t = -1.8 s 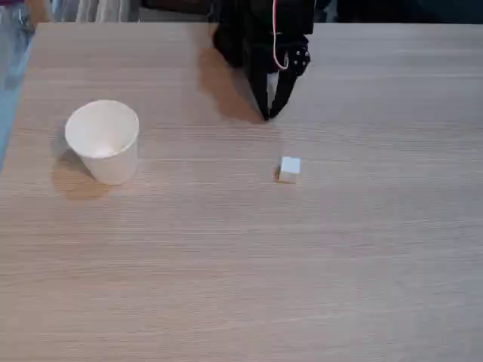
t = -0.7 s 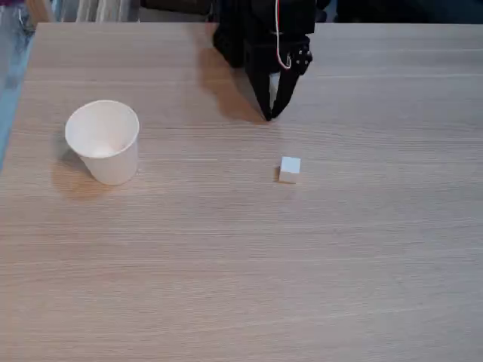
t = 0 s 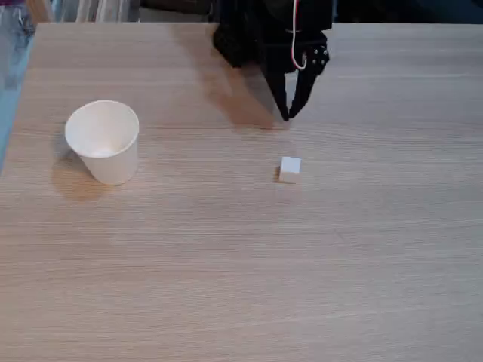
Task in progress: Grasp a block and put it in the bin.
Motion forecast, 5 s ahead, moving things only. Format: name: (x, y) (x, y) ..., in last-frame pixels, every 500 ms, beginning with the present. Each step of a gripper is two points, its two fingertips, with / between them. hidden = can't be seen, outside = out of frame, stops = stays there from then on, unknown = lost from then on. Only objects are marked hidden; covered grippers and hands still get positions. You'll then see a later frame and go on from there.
gripper: (288, 119)/(288, 119) (304, 132)/(304, 132) (299, 145)/(325, 145) (295, 154)/(322, 154) (278, 159)/(305, 161) (276, 164)/(312, 166) (279, 168)/(314, 170) (277, 176)/(311, 180) (273, 177)/(304, 181) (275, 172)/(302, 176) (276, 174)/(290, 176)

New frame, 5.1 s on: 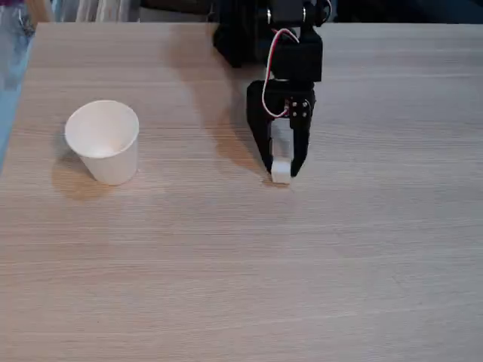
white block: (281, 170) (257, 170) (153, 131) (97, 111) (102, 133) (99, 152) stops
gripper: (274, 176)/(289, 177) (251, 180)/(268, 181) (115, 130)/(130, 137) (92, 115)/(104, 124) (97, 119)/(114, 132) (95, 119)/(118, 136) (174, 129)/(174, 129) (273, 130)/(273, 130) (270, 124)/(270, 124) (269, 117)/(269, 117) (264, 117)/(264, 117)

